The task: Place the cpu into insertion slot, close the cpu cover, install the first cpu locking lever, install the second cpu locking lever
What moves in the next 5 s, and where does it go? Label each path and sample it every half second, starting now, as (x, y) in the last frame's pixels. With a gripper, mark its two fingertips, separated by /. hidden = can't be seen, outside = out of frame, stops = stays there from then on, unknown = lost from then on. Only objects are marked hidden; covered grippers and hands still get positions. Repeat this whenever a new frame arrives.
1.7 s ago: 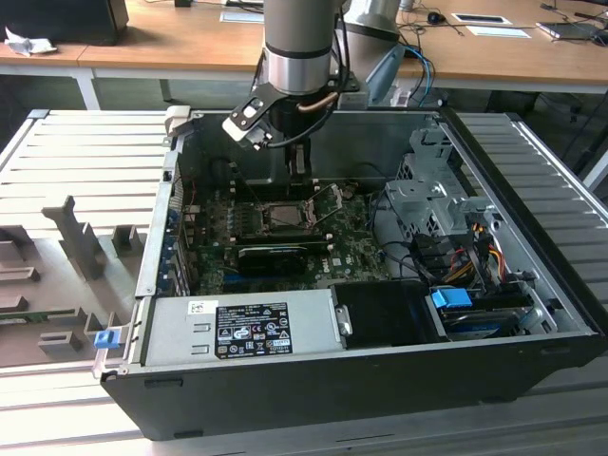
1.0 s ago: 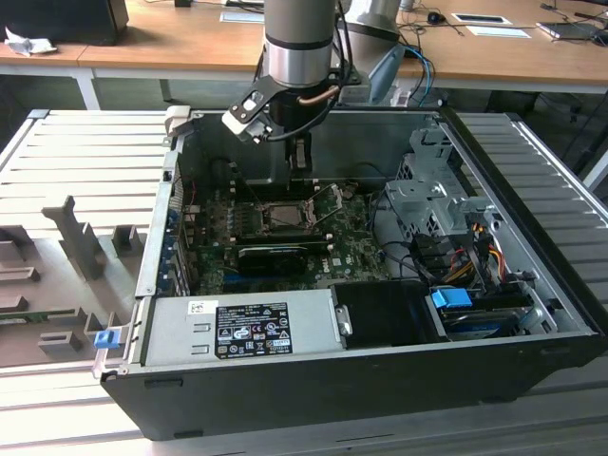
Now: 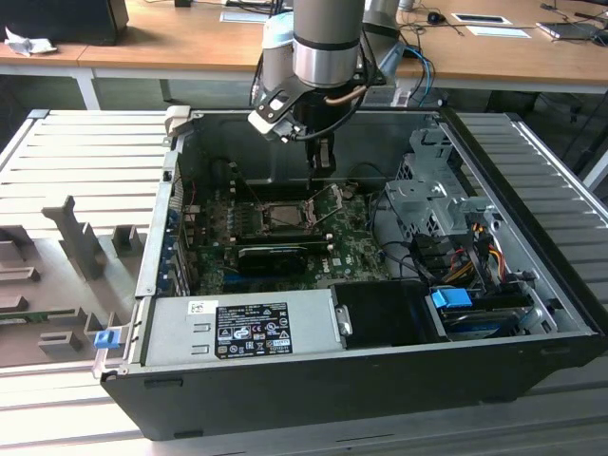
gripper: (322, 197)/(321, 197) (328, 196)/(328, 196) (332, 196)/(332, 196) (337, 196)/(337, 196) (340, 196)/(340, 195) (343, 195)/(343, 195) (346, 195)/(346, 195) (351, 195)/(350, 194) (353, 195)/(353, 194) (356, 194)/(356, 194) (359, 194)/(358, 194)

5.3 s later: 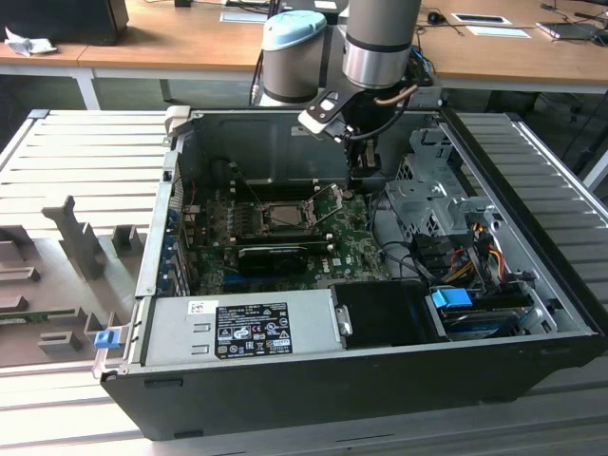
gripper: (360, 194)/(360, 194) (363, 194)/(363, 194) (367, 194)/(367, 193) (369, 195)/(369, 195) (369, 198)/(369, 198) (366, 200)/(366, 200) (356, 203)/(356, 203) (346, 204)/(346, 204) (342, 205)/(342, 204) stops

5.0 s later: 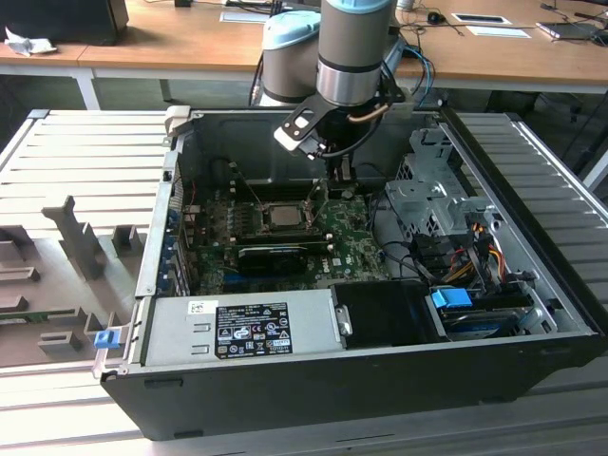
metal CPU socket cover: (316, 201) (316, 201) (315, 201) (314, 201) (314, 201) (314, 201) (313, 200) (310, 200) (308, 200) (306, 200) (302, 201)
gripper: (339, 205)/(339, 204) (339, 205)/(339, 205) (338, 205)/(338, 205) (337, 205)/(337, 205) (336, 205)/(336, 205) (335, 205)/(335, 205) (333, 205)/(332, 205) (327, 206)/(327, 205) (323, 206)/(323, 206) (319, 211)/(319, 210) (312, 215)/(311, 215)

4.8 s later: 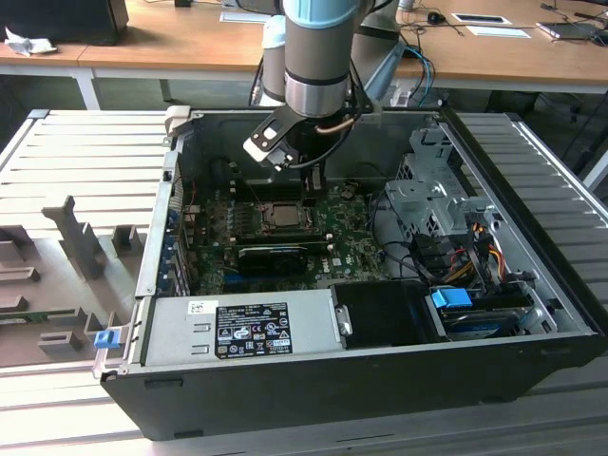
metal CPU socket cover: (303, 200) (300, 201) (296, 203) (292, 206) (288, 211) stops
gripper: (316, 213)/(316, 213) (307, 218)/(307, 217) (301, 219)/(301, 219) (292, 221)/(292, 220) (281, 222)/(281, 222) (280, 226)/(280, 226) (283, 223)/(283, 222) (289, 222)/(289, 222) (292, 222)/(292, 222) (292, 220)/(292, 220) (292, 217)/(292, 216)

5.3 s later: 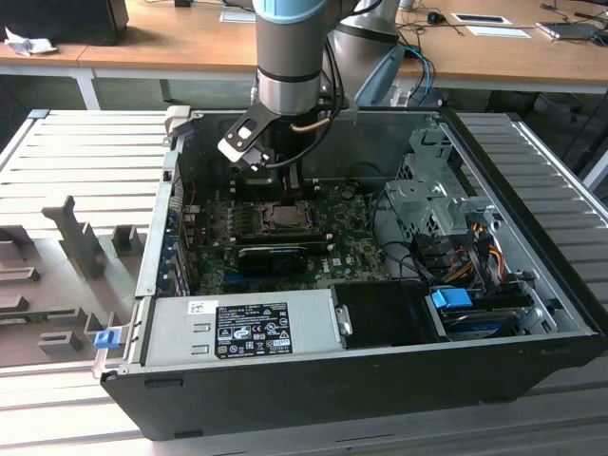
gripper: (292, 214)/(292, 213) (292, 208)/(292, 207) (292, 203)/(292, 202) (292, 194)/(292, 194) (292, 184)/(292, 184) stops

